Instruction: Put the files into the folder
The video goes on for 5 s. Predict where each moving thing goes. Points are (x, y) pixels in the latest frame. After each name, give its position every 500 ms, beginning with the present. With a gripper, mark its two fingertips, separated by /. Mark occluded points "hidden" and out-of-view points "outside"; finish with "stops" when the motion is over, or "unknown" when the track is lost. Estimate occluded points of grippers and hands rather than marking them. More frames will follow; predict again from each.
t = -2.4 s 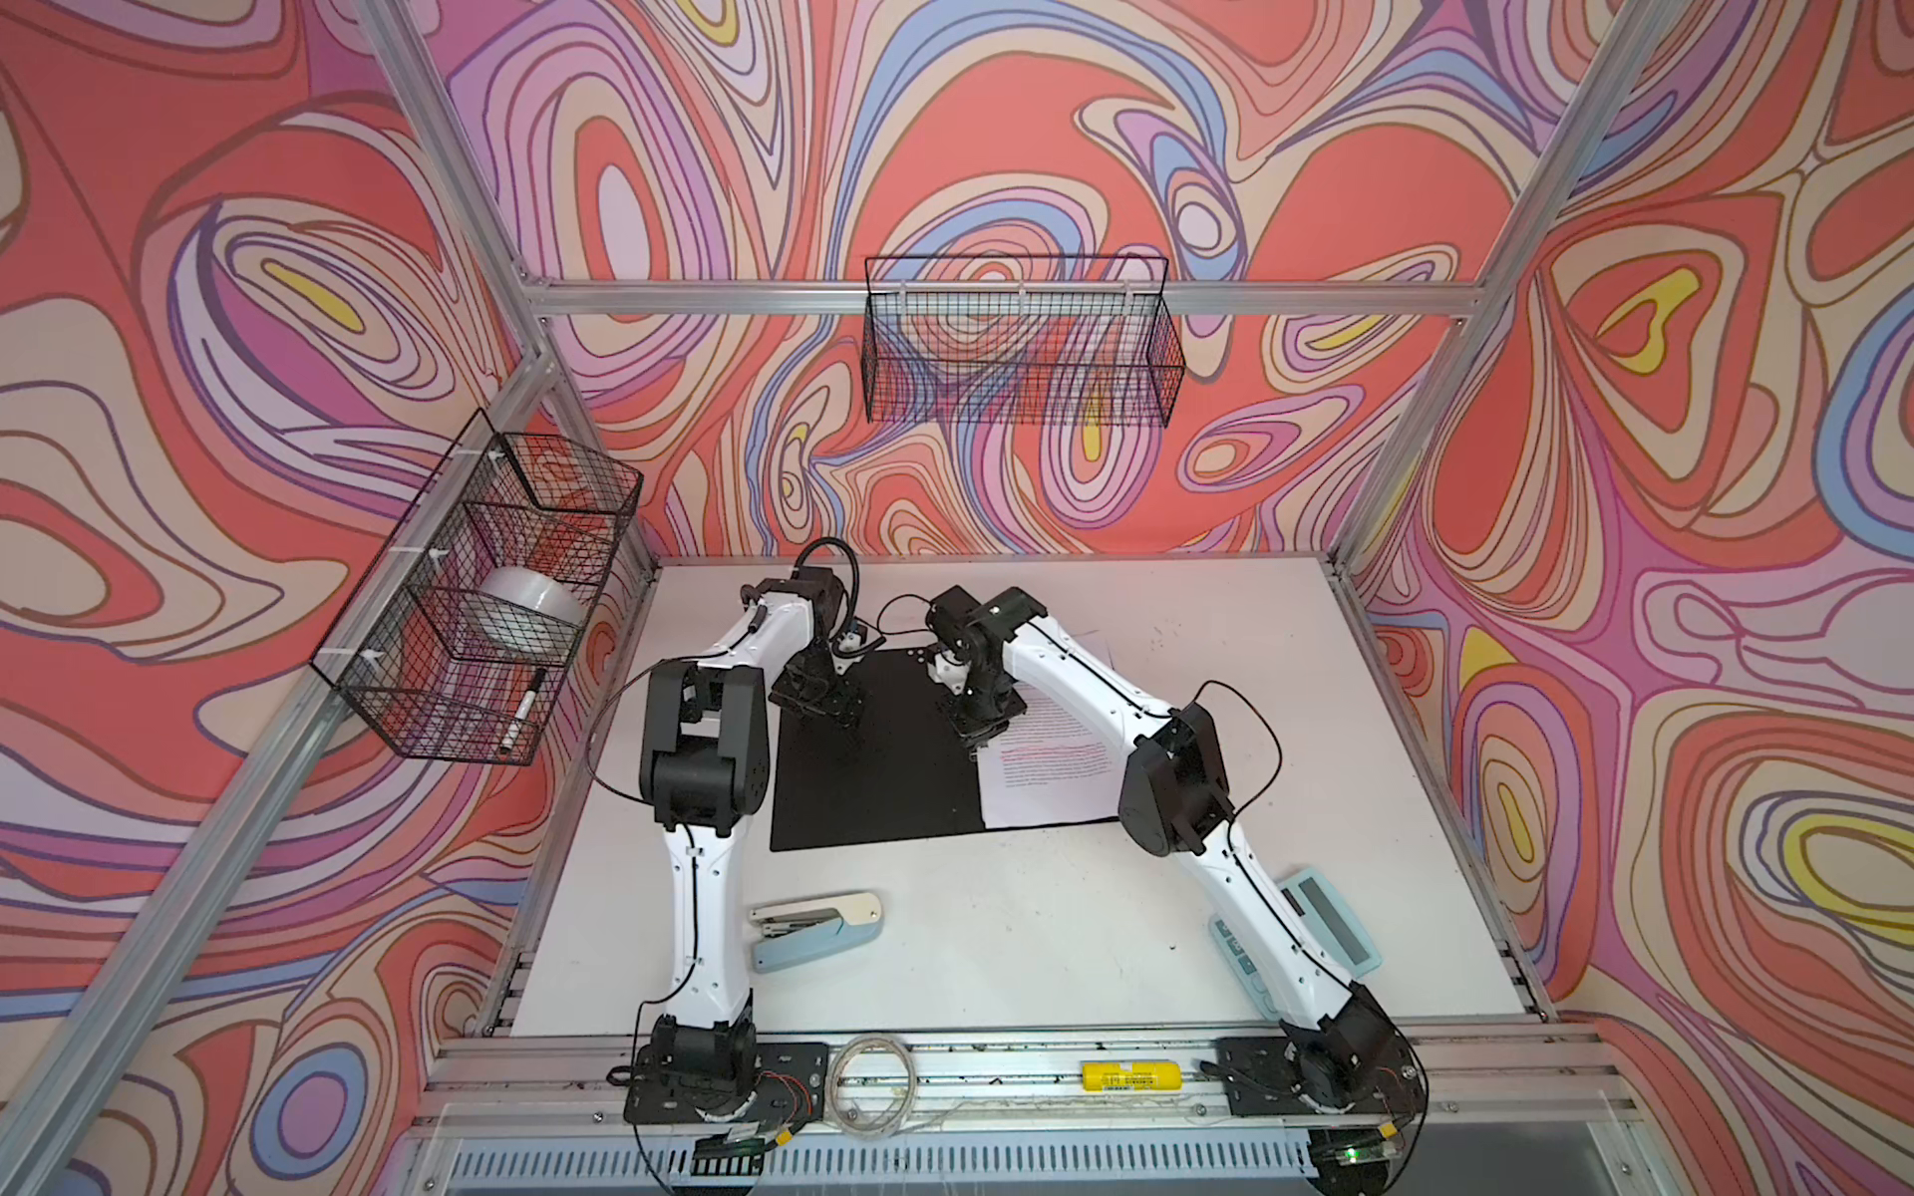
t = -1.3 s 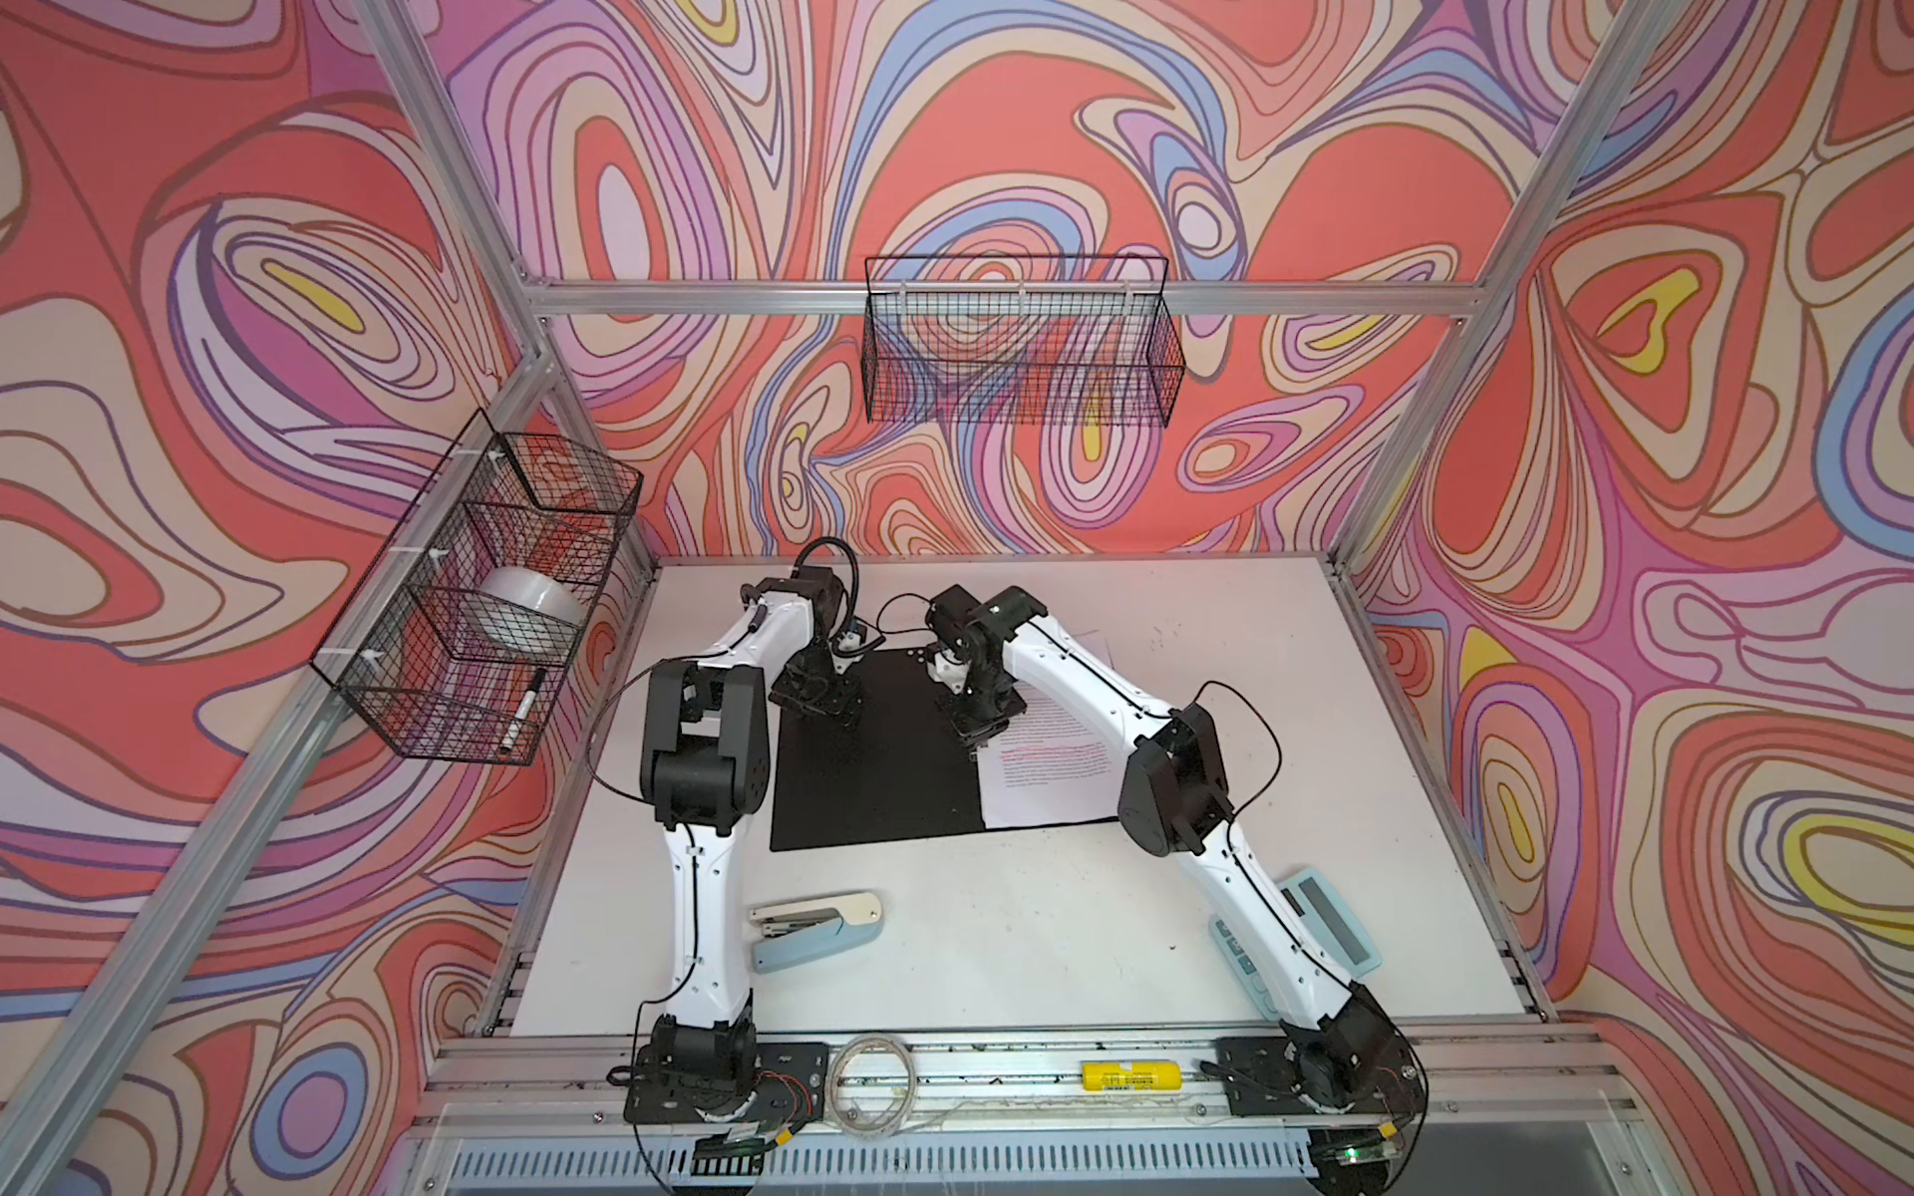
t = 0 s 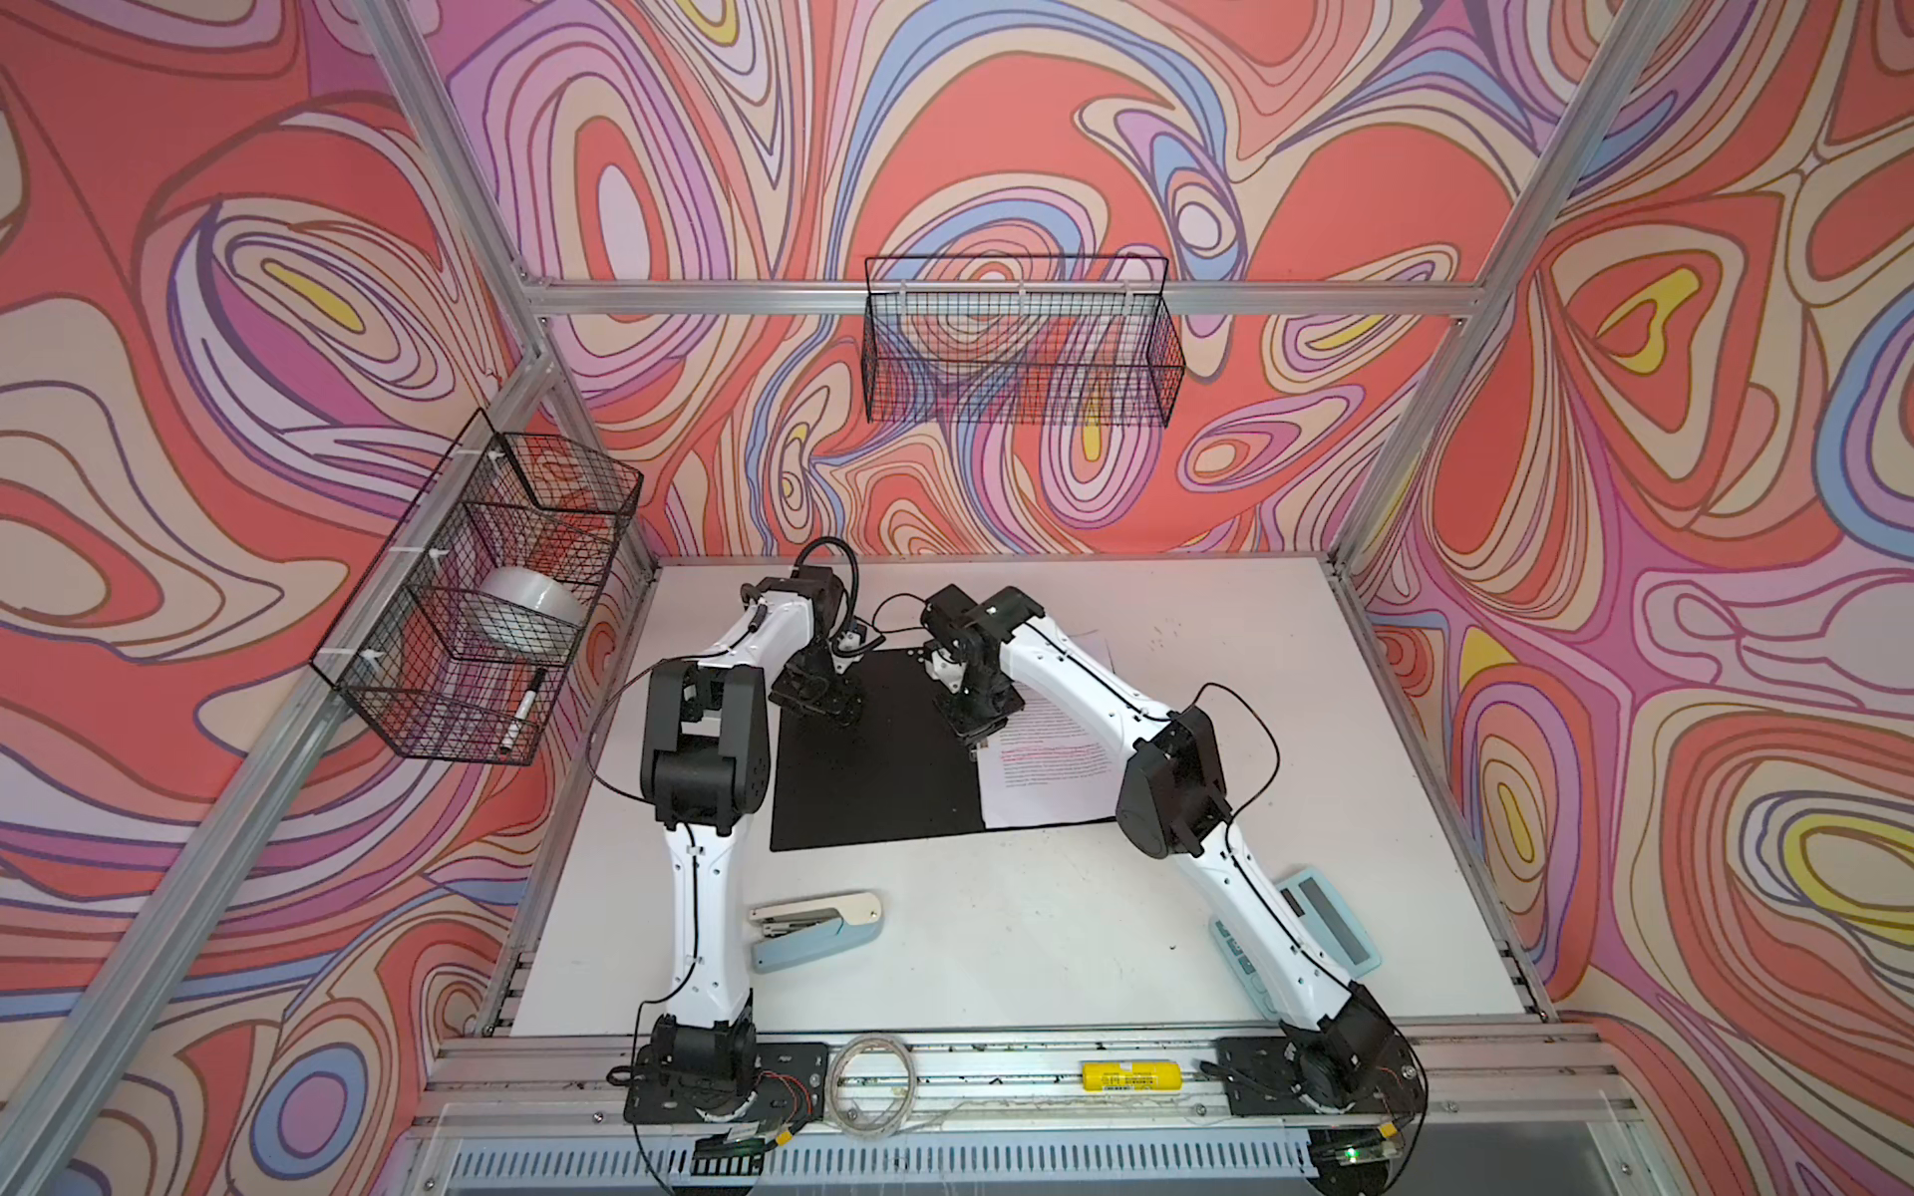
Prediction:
robot's left gripper: (803, 716)/(851, 734) (803, 716)/(851, 734) (803, 716)/(851, 733) (803, 715)/(851, 733) (802, 713)/(851, 730) (782, 697)/(847, 713) (765, 745)/(830, 739) (766, 754)/(831, 748) (768, 750)/(832, 743) (772, 744)/(834, 735) (790, 738)/(845, 727)
robot's right gripper: (971, 742)/(973, 741) (973, 746)/(975, 745) (974, 748)/(976, 747) (975, 742)/(978, 741) (967, 697)/(975, 694) (1048, 630)/(1063, 628) (1153, 689)/(1173, 696) (1140, 689)/(1157, 699) (1127, 684)/(1144, 694) stops

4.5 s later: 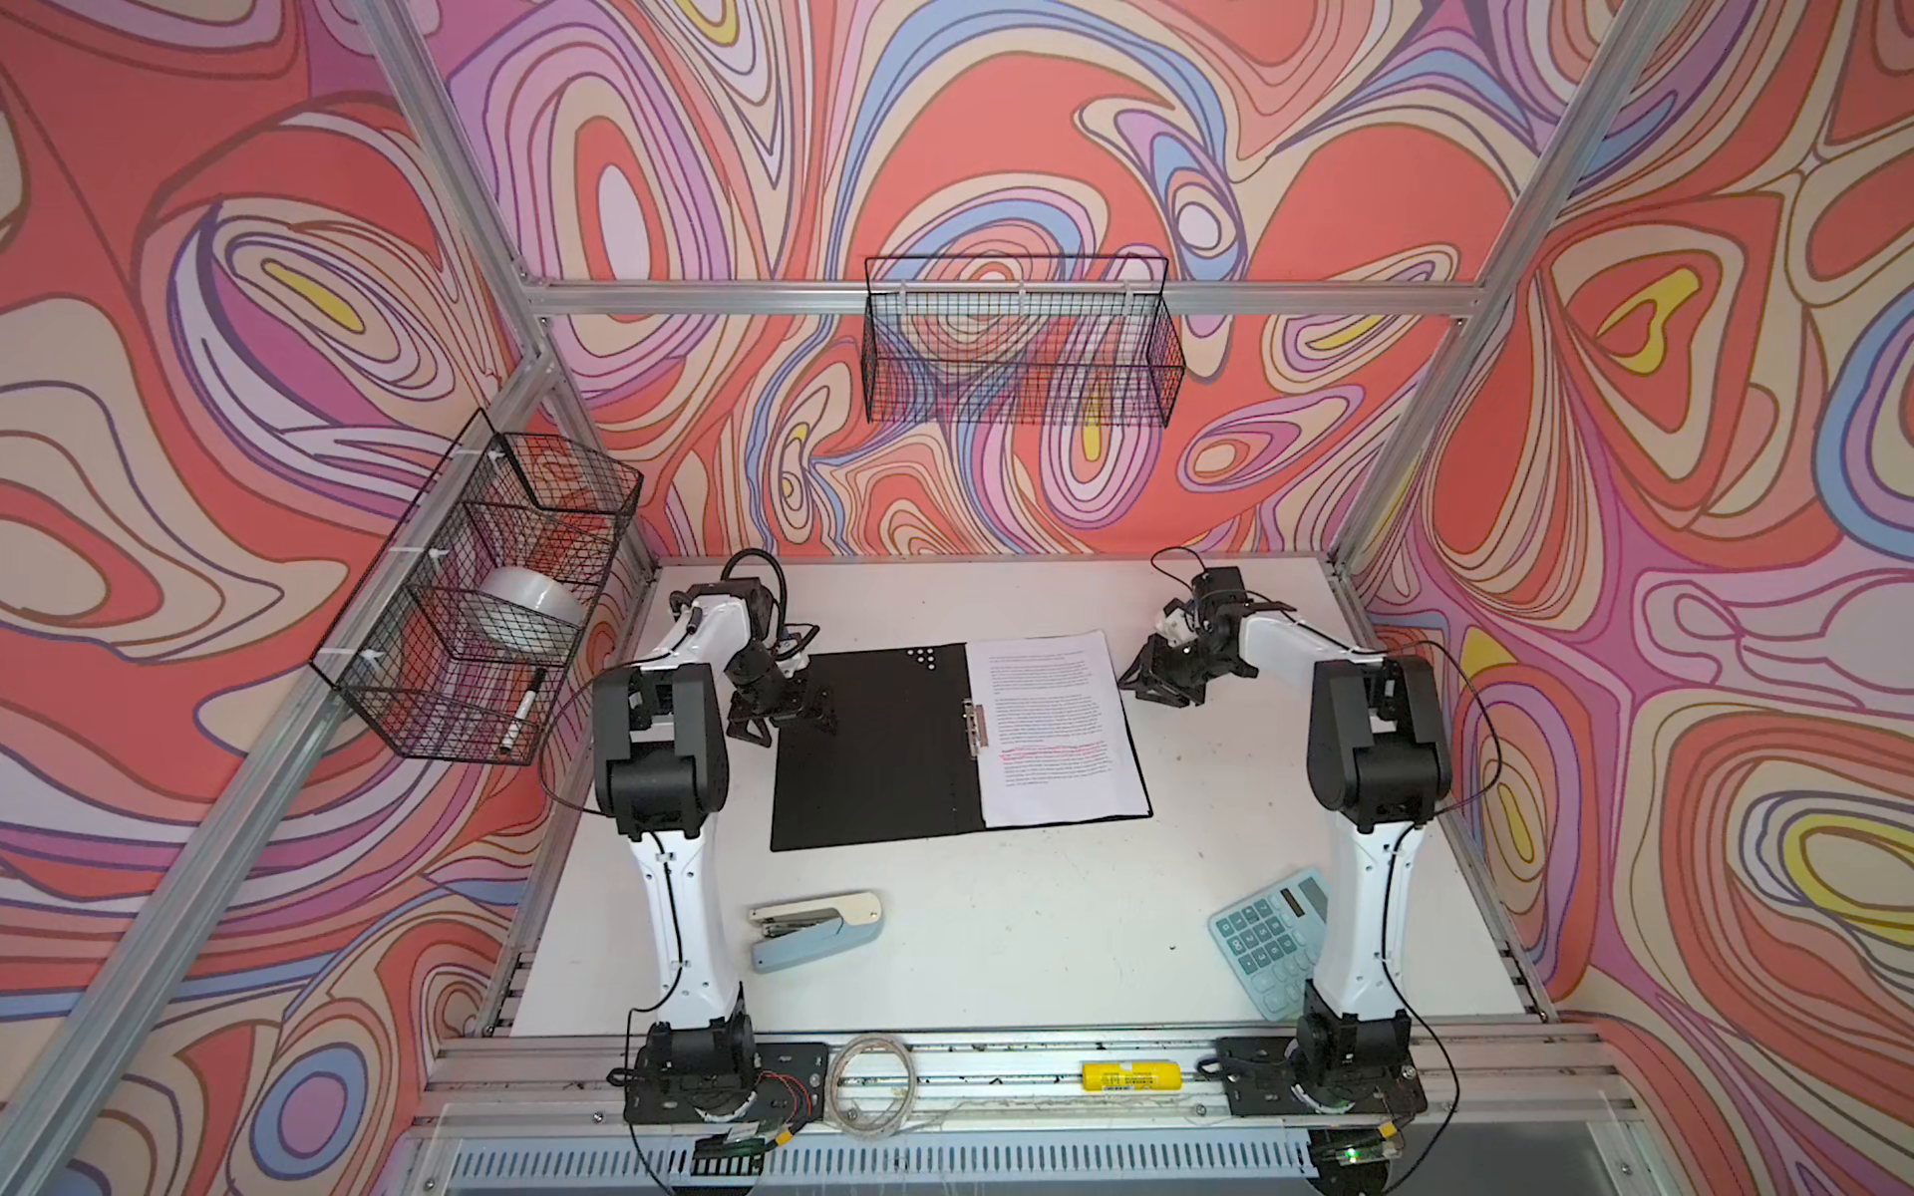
robot's left gripper: (772, 744)/(834, 735) (790, 738)/(845, 727) (797, 736)/(848, 724) (782, 737)/(841, 729) (786, 737)/(845, 726) (797, 737)/(853, 722) (799, 736)/(850, 718) (802, 729)/(851, 711) (809, 711)/(854, 690) (844, 694)/(880, 669) (845, 684)/(880, 657)

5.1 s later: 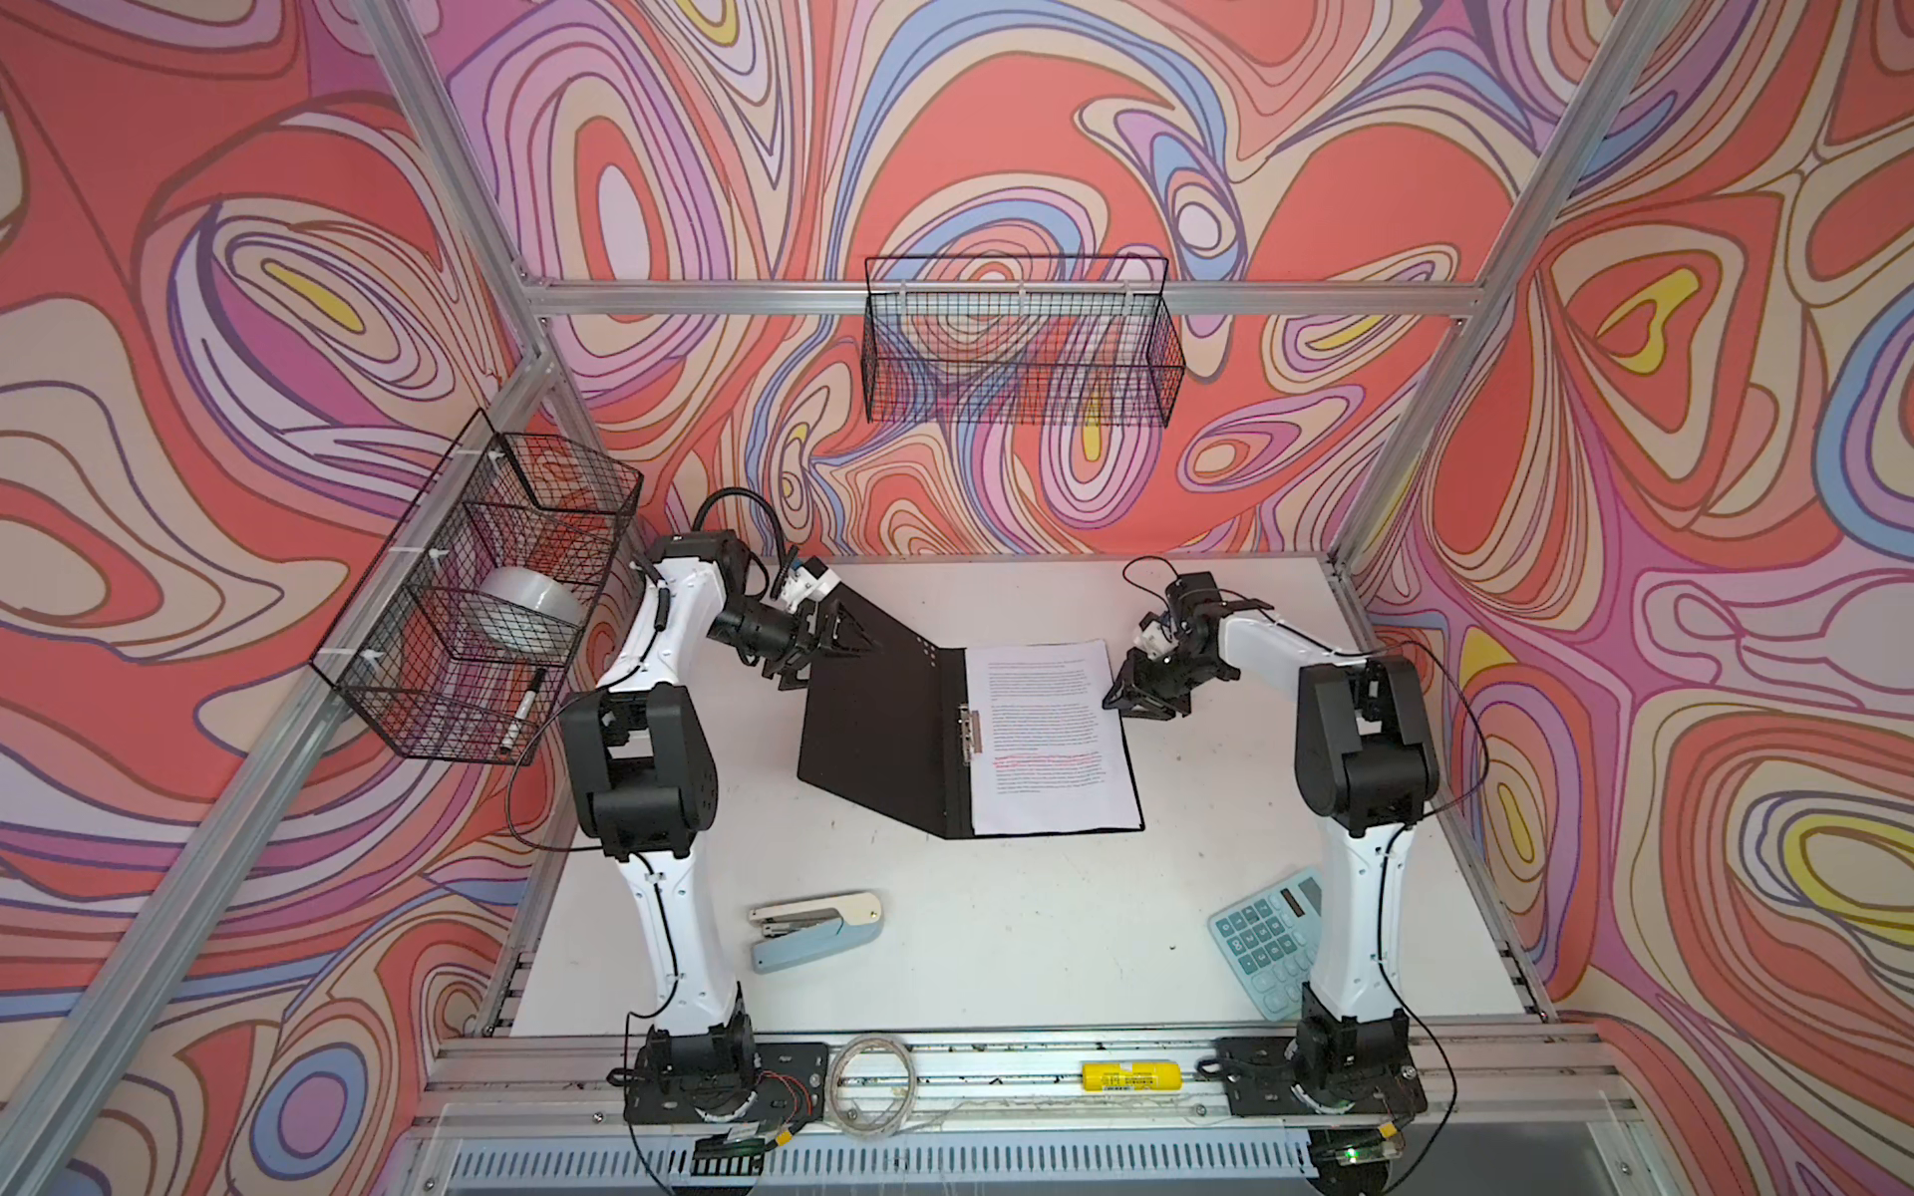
printed paper sheets: (1047, 739) (1020, 745) (987, 750) (987, 750) (987, 750) (987, 750) (987, 750) (987, 750) (987, 750) hidden hidden
robot's left gripper: (845, 679)/(879, 651) (855, 672)/(889, 644) (878, 667)/(913, 643) (883, 663)/(918, 639) (909, 653)/(946, 634) (916, 648)/(952, 630) (945, 657)/(983, 643) (929, 655)/(967, 641) (892, 681)/(932, 664) (878, 687)/(924, 675) (863, 702)/(915, 690)
robot's right gripper: (1103, 707)/(1120, 715) (1078, 713)/(1095, 721) (1047, 719)/(1065, 728) (1064, 698)/(1085, 708) (1019, 645)/(1032, 661) (988, 626)/(994, 644) (987, 618)/(991, 636) (987, 630)/(993, 648) (997, 655)/(1010, 671) (1030, 689)/(1051, 701) (1060, 718)/(1086, 727)

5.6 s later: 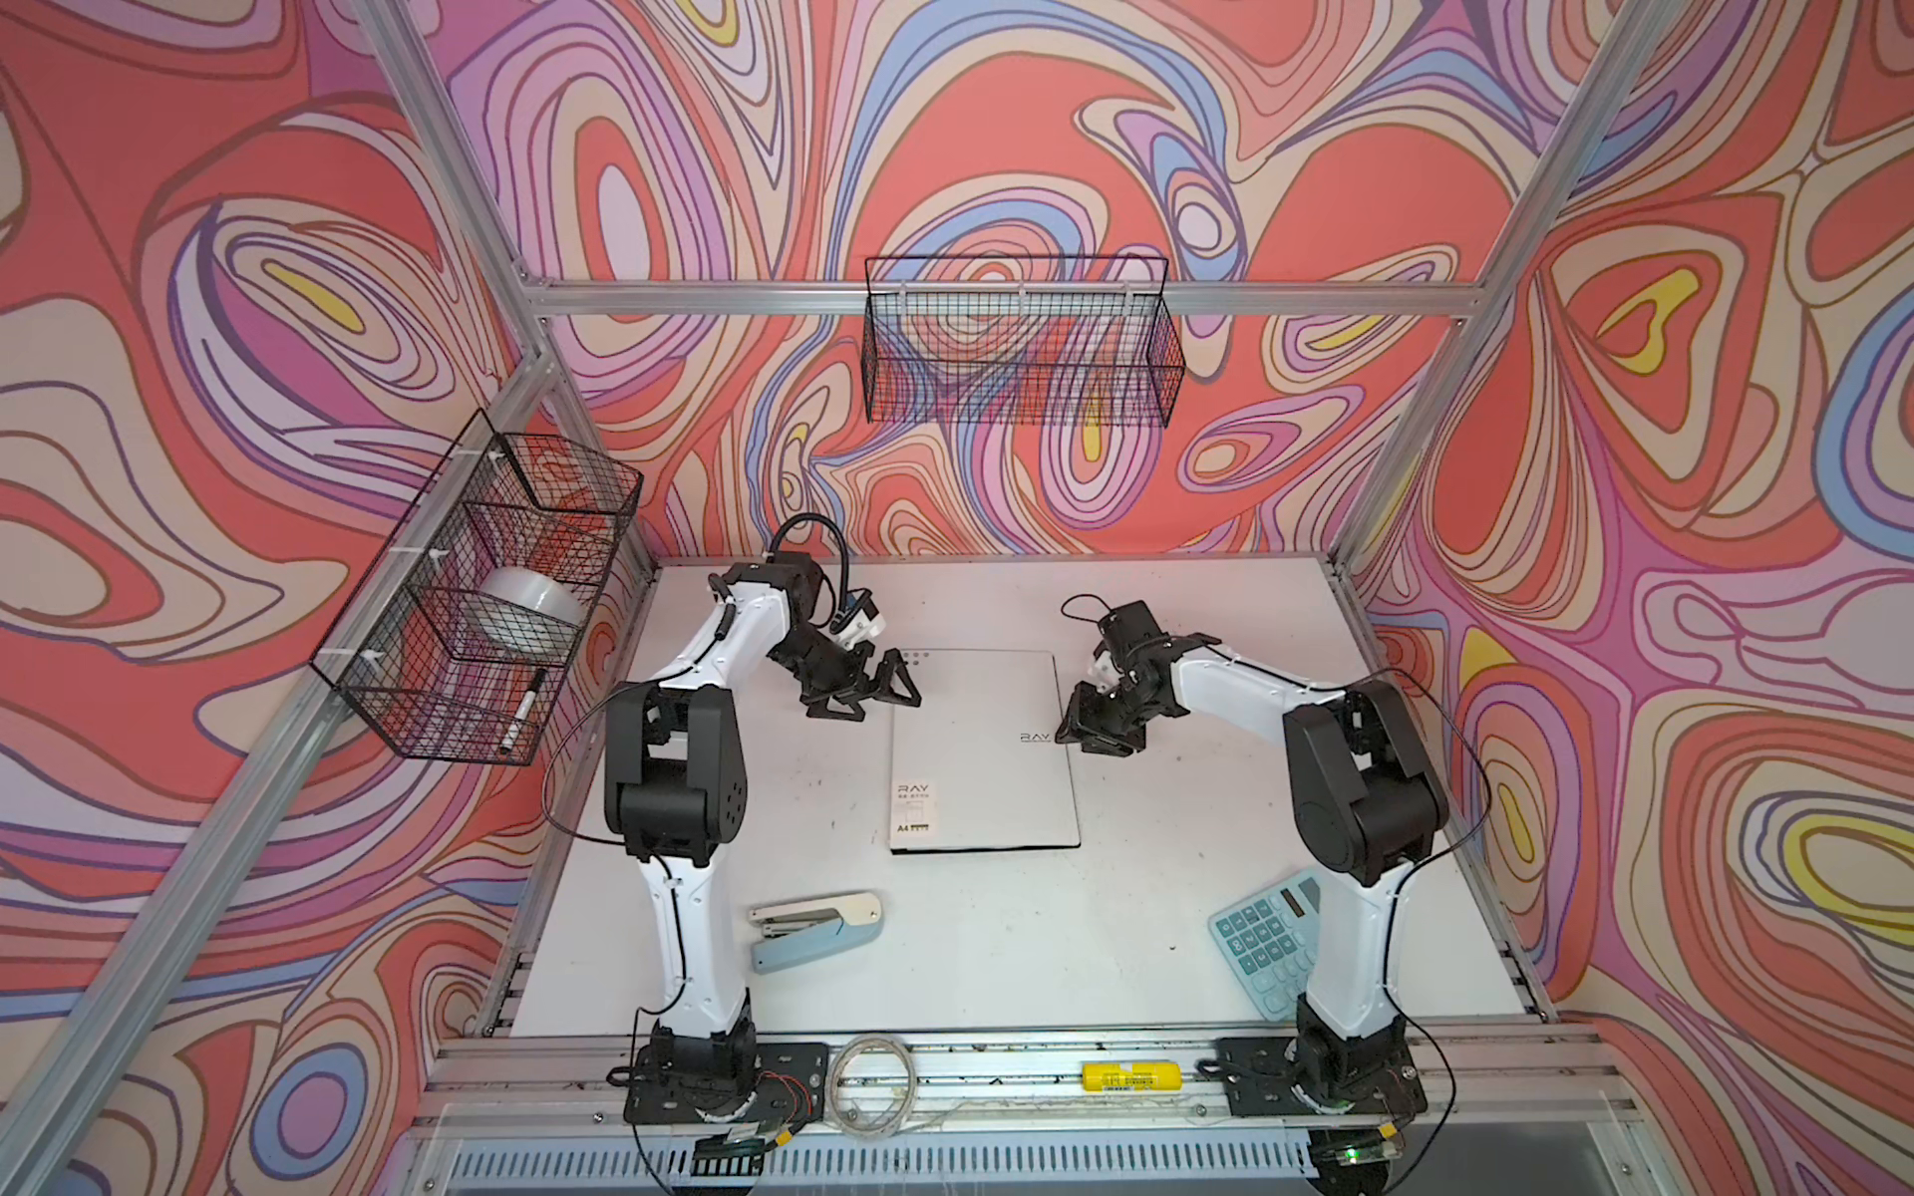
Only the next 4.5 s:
white folder with black lining: (984, 750) (963, 750) (941, 750) stops
robot's left gripper: (865, 716)/(916, 702) (857, 715)/(909, 701) (840, 711)/(894, 699) (793, 687)/(856, 680) (752, 725)/(822, 729) (745, 731)/(815, 734) (754, 734)/(823, 739) (751, 723)/(819, 727) stops
robot's right gripper: (1056, 739)/(1081, 748) (1024, 735)/(1049, 743) (998, 744)/(1022, 751) (1019, 704)/(1046, 707) (1075, 624)/(1140, 619) (1158, 659)/(1228, 659) (1203, 681)/(1277, 684) stops

